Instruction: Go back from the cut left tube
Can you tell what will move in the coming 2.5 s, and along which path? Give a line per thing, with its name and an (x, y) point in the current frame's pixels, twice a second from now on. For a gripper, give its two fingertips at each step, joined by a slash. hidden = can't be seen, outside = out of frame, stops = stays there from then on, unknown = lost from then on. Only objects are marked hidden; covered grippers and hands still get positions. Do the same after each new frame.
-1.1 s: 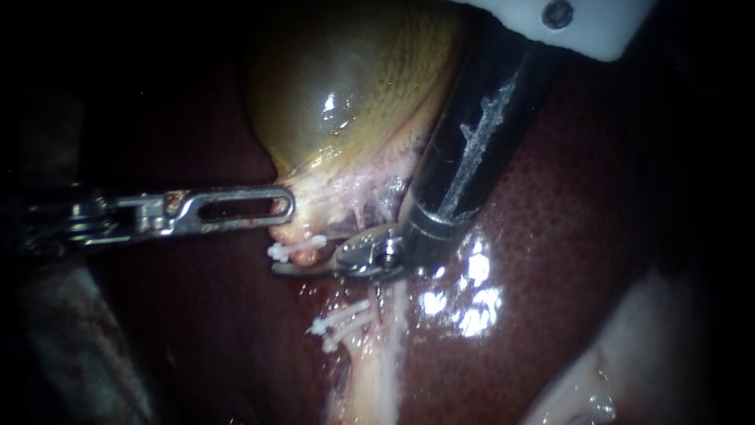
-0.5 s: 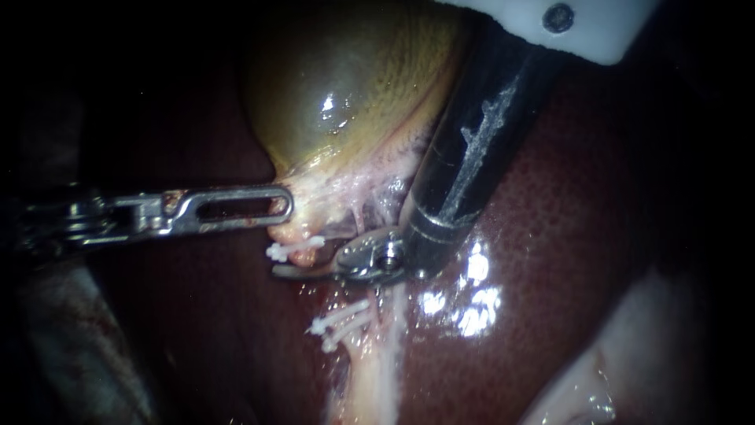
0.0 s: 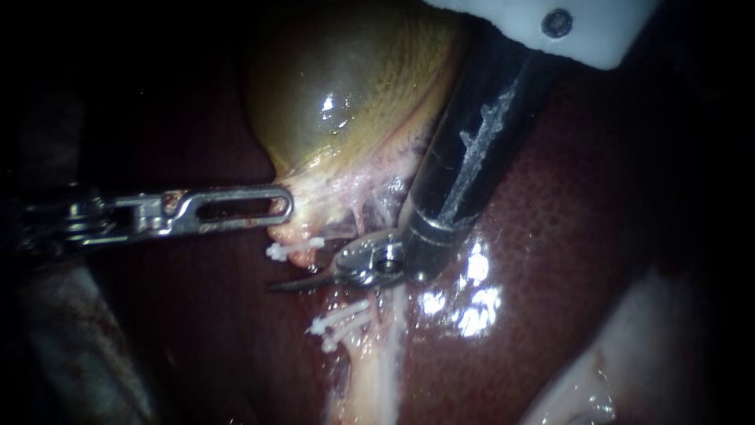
yellow-green gallbladder: (348, 104) (348, 104) (348, 104) (348, 104) (357, 103) (365, 102)
left gripper: (293, 203)/(290, 209) (290, 202)/(288, 208) (288, 201)/(286, 207) (287, 199)/(284, 205) (306, 204)/(303, 210) (321, 208)/(319, 214)
right gripper (scissors): (267, 286)/(268, 288) (276, 297)/(277, 300) (337, 263)/(331, 290) (399, 229)/(385, 280) (412, 217)/(402, 269) (422, 208)/(416, 260)

